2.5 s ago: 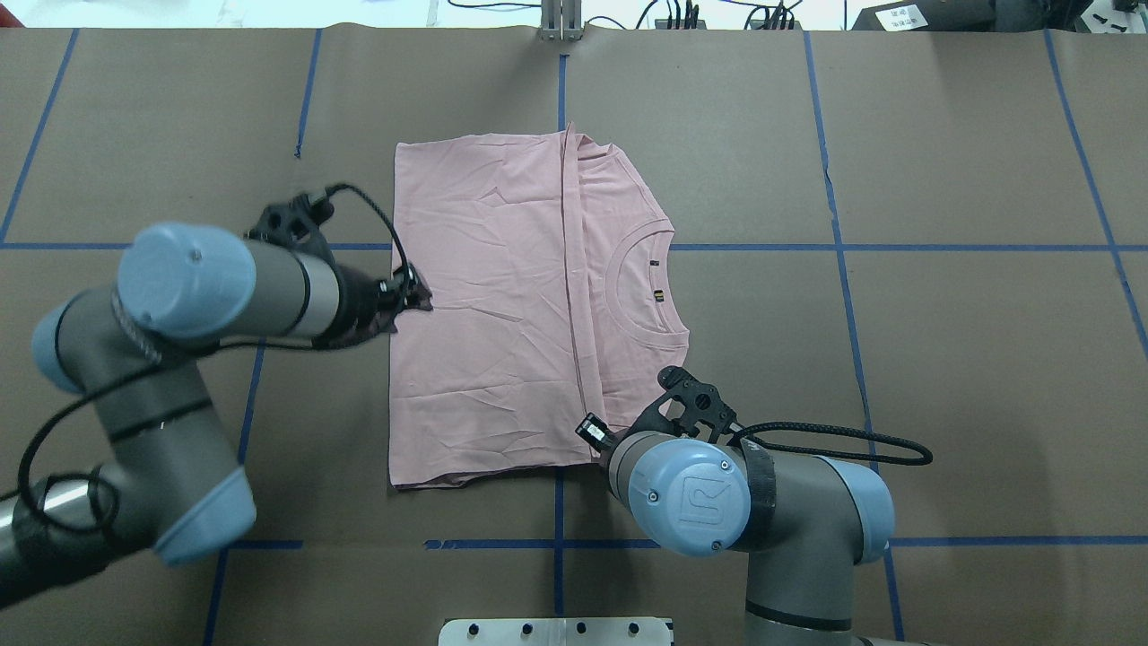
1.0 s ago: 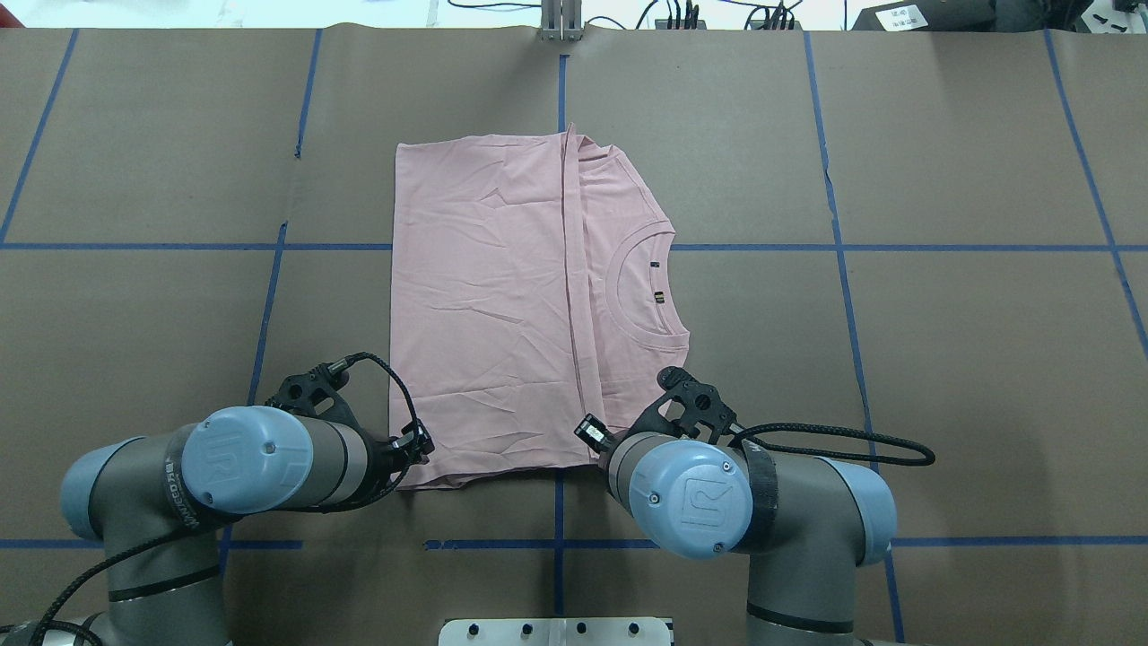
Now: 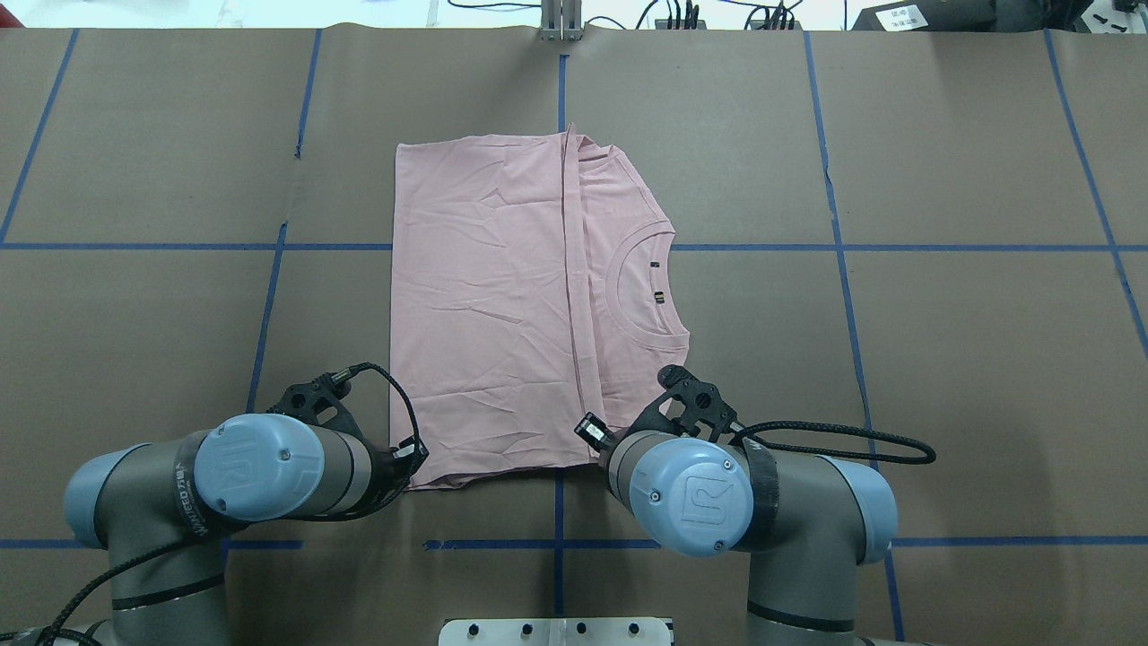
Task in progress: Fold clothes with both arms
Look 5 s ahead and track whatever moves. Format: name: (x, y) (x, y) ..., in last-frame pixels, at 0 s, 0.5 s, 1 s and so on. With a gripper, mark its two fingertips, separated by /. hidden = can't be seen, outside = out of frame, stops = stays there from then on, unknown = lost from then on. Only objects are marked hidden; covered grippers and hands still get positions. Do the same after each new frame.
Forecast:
pink T-shirt: (529, 307) (532, 308) (537, 304) (542, 300) (545, 294) (543, 284) (542, 270) stops
robot's left gripper: (406, 479)/(406, 479) (408, 486)/(409, 486) (398, 433)/(399, 433) (416, 322)/(417, 322) (406, 237)/(407, 237) (411, 211)/(411, 211) (409, 185)/(410, 184) (422, 169)/(425, 168) (361, 125)/(399, 113) (210, 98)/(272, 102) outside/(9, 32)
robot's right gripper: (611, 449)/(612, 450) (628, 473)/(630, 474) (646, 411)/(648, 413) (631, 275)/(632, 277) (610, 214)/(611, 215) (609, 203)/(611, 204) (616, 182)/(617, 183) (627, 176)/(630, 179) (643, 92)/(684, 124) (769, 73)/(826, 99) (1022, 52)/(1089, 63)

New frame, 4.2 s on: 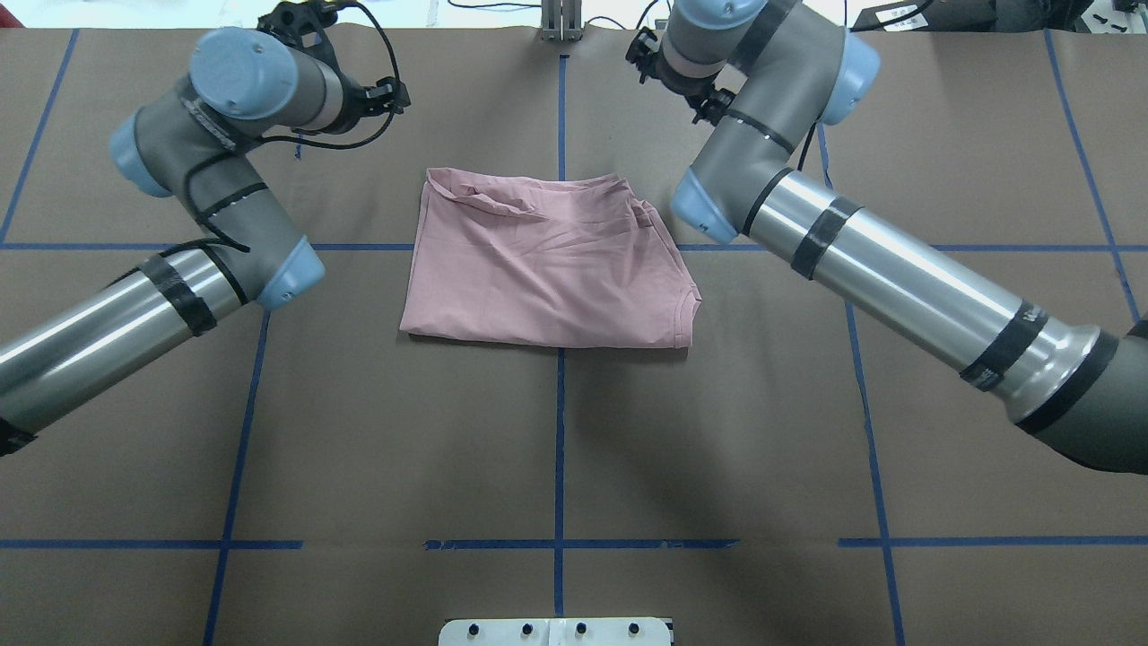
robot's left gripper: (306, 119)/(365, 109) (85, 58)/(149, 73) outside outside outside outside outside stops
robot's right gripper: (681, 72)/(733, 106) (887, 67)/(949, 85) (1139, 86)/outside outside outside outside outside outside outside stops

